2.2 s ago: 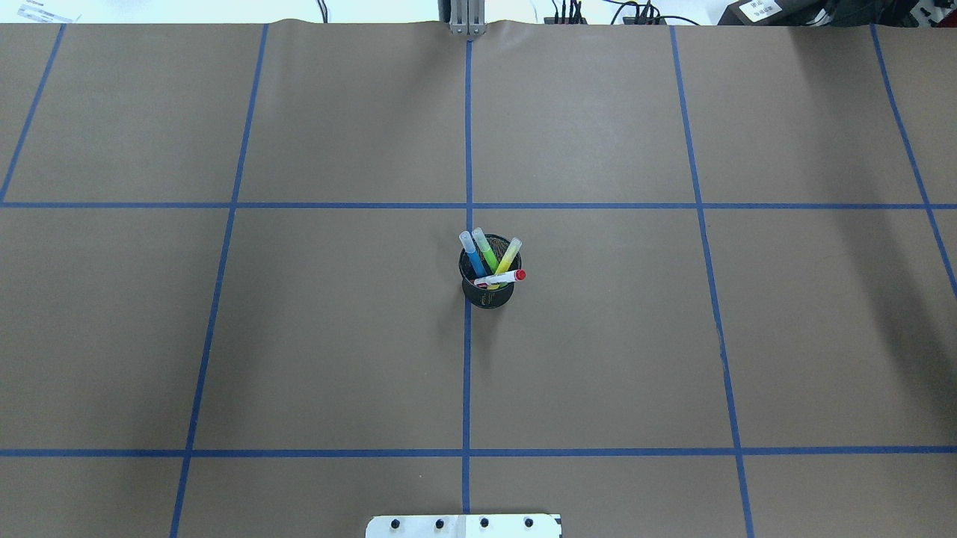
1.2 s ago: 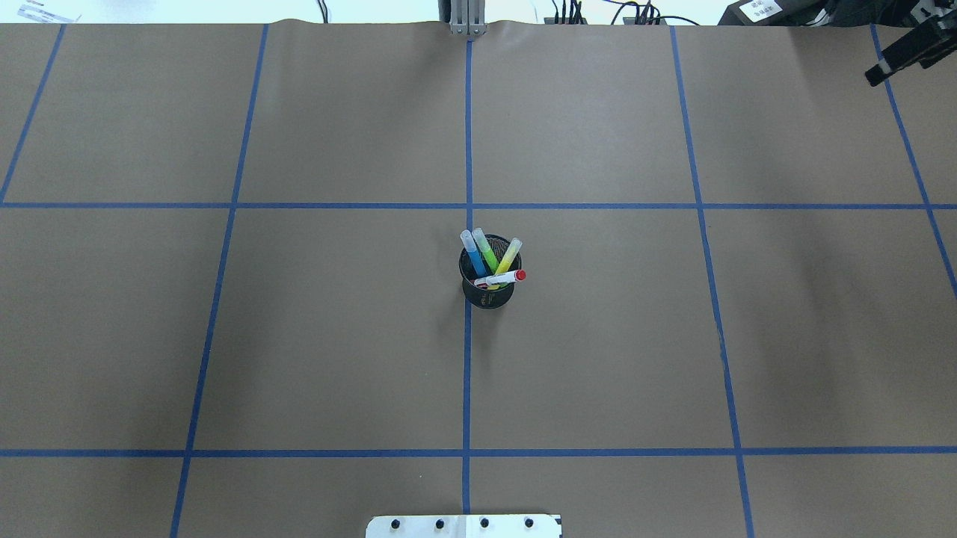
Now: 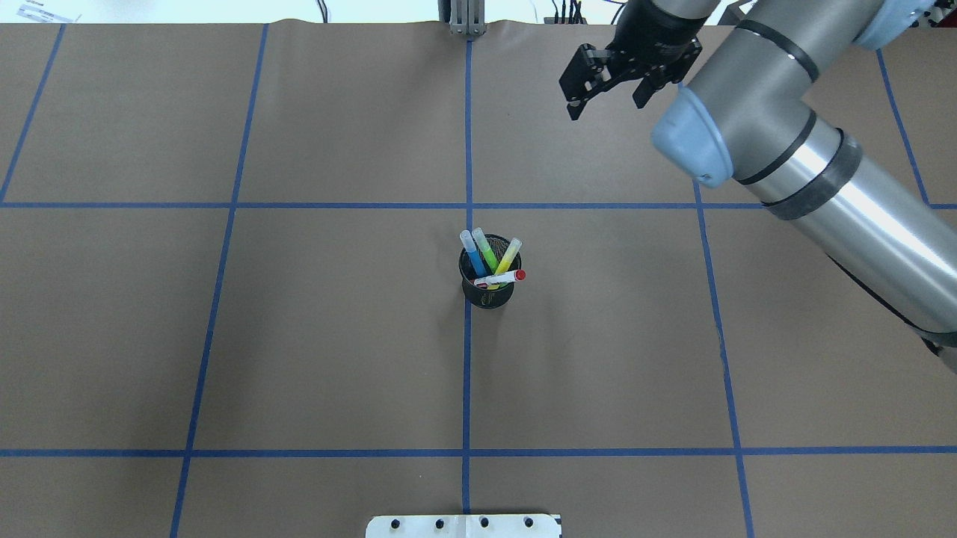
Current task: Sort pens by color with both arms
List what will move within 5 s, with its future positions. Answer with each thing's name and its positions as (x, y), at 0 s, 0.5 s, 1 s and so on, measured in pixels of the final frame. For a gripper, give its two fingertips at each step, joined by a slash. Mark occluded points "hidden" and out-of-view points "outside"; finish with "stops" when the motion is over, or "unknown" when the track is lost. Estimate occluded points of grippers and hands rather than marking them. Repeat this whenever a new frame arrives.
robot's right gripper: (564, 116)/(625, 107) (510, 123)/(579, 131) (489, 156)/(555, 173) (452, 169)/(512, 192) (439, 192)/(492, 214) (440, 214)/(484, 235) (448, 226)/(481, 244) (453, 239)/(480, 254) (456, 246)/(477, 258) (458, 241)/(480, 253) (461, 239)/(479, 249)

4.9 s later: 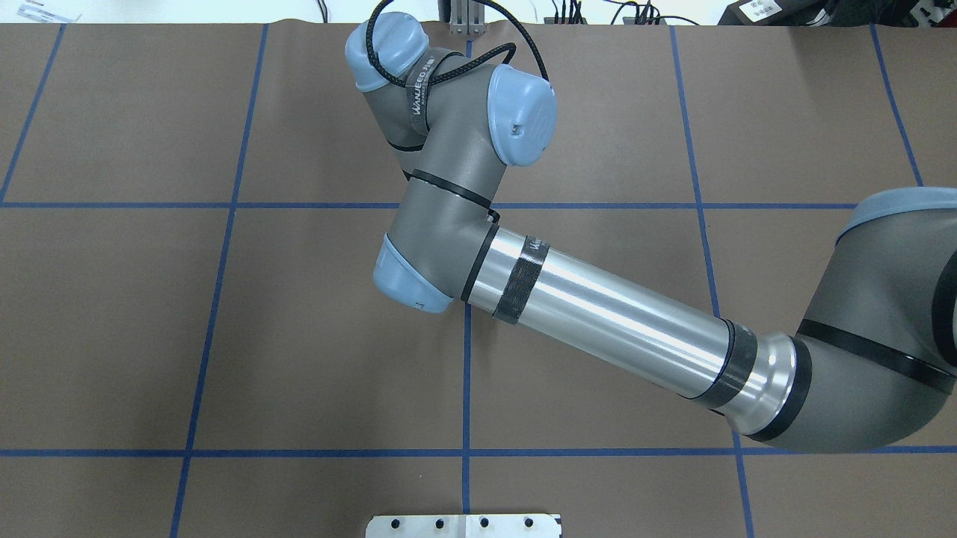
blue marker: hidden hidden hidden hidden hidden (543, 36) (543, 45) hidden hidden (535, 146) (535, 146)
robot's left gripper: outside outside outside outside outside (35, 137)/(94, 136) (143, 154)/(203, 146) (214, 164)/(276, 153) (230, 164)/(292, 153) (249, 163)/(312, 152) (325, 184)/(389, 172)
robot's right gripper: (461, 239)/(480, 249) (466, 243)/(478, 250) (464, 241)/(473, 246) (483, 202)/(494, 207) (518, 108)/(531, 113) (540, 35)/(552, 38) (541, 40)/(552, 42) (537, 80)/(548, 82) (539, 102)/(550, 104) (537, 113)/(571, 119) (610, 114)/(654, 123)

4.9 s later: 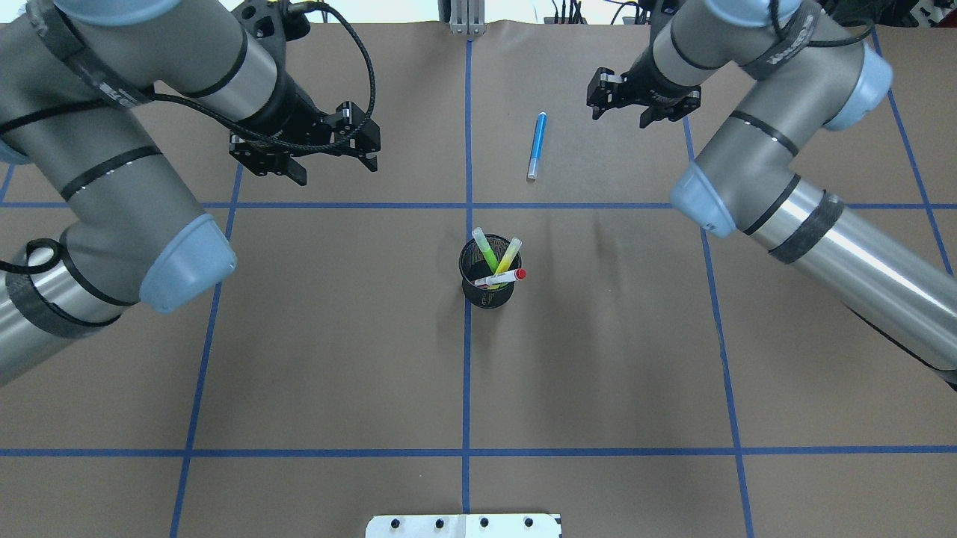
robot's left gripper: (310, 179)/(375, 167) (375, 206)/(440, 201) (437, 224)/(503, 225) (465, 235)/(523, 251) (491, 235)/(544, 261) (518, 233)/(569, 261) (504, 242)/(552, 271) (503, 261)/(548, 289) (505, 269)/(542, 292) (506, 267)/(538, 287) (504, 261)/(534, 280)
robot's right gripper: (597, 115)/(640, 123) (630, 120)/(677, 132) (635, 125)/(684, 138) (632, 122)/(682, 136) (636, 115)/(686, 131) (646, 110)/(696, 127) stops

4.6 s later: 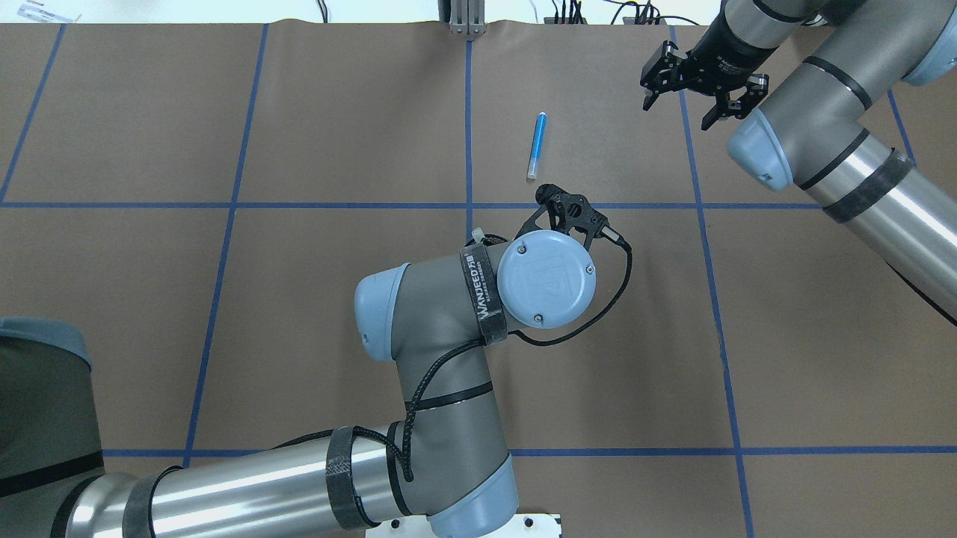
white marker with red cap: hidden hidden hidden hidden hidden hidden hidden hidden hidden (529, 163) (513, 112)
robot's left gripper: (507, 265)/(538, 285) (501, 261)/(532, 280) (499, 262)/(527, 280) (503, 263)/(524, 276) (506, 260)/(522, 270) (507, 256)/(519, 263) (505, 254)/(516, 261) (512, 251)/(523, 258) (521, 228)/(533, 235) (535, 129)/(549, 133) (509, 83)/(521, 86)

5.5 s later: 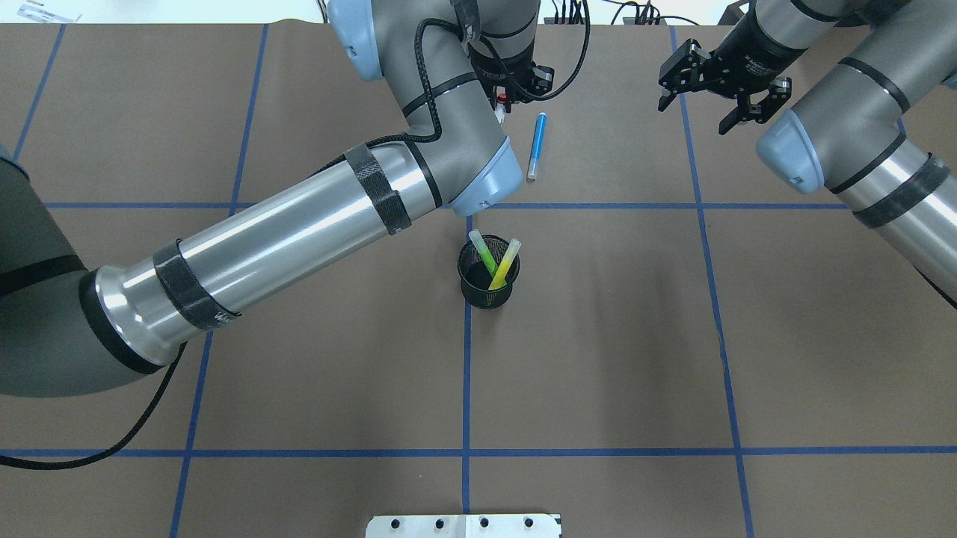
white marker with red cap: (501, 124) (502, 132) (510, 144) (507, 145) (507, 145) (507, 145) (507, 145) hidden hidden hidden hidden
robot's left gripper: (497, 105)/(508, 107) (503, 119)/(514, 120) (508, 120)/(521, 121) (502, 119)/(535, 122) (450, 94)/(489, 97) (373, 104)/(420, 106) (309, 120)/(352, 123) (277, 134)/(318, 141) (251, 147)/(290, 159) (239, 153)/(278, 168) (232, 158)/(270, 174)
robot's right gripper: (662, 109)/(717, 130) (664, 106)/(719, 128) (664, 106)/(719, 128) (659, 105)/(714, 126) (610, 105)/(664, 132) (538, 106)/(589, 137) (492, 126)/(538, 160) (477, 155)/(514, 192) (477, 182)/(508, 219) (478, 199)/(502, 233) (467, 230)/(489, 264)

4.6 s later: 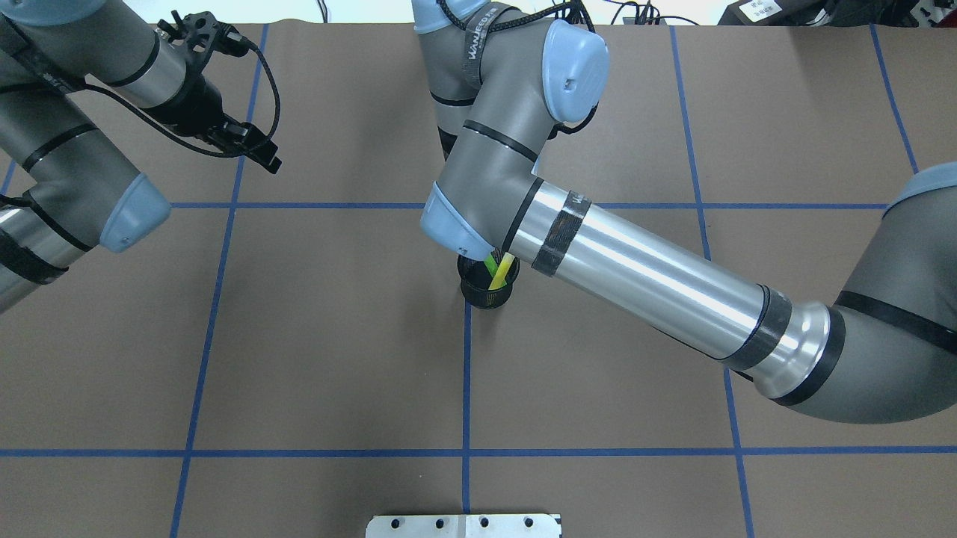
robot's left gripper: (239, 154)/(277, 169) (229, 160)/(267, 176) (227, 162)/(265, 179) (226, 164)/(264, 181) (226, 164)/(264, 181) (226, 164)/(264, 181) (227, 165)/(265, 182) (230, 168)/(268, 185) stops
robot's right gripper: (475, 207)/(498, 241) (466, 235)/(488, 268) (471, 239)/(491, 269) (476, 237)/(495, 265) (480, 232)/(499, 261) (485, 230)/(503, 257) (484, 231)/(501, 257) (485, 236)/(498, 256) (485, 237)/(498, 256) (489, 240)/(501, 259) (492, 244)/(500, 257)

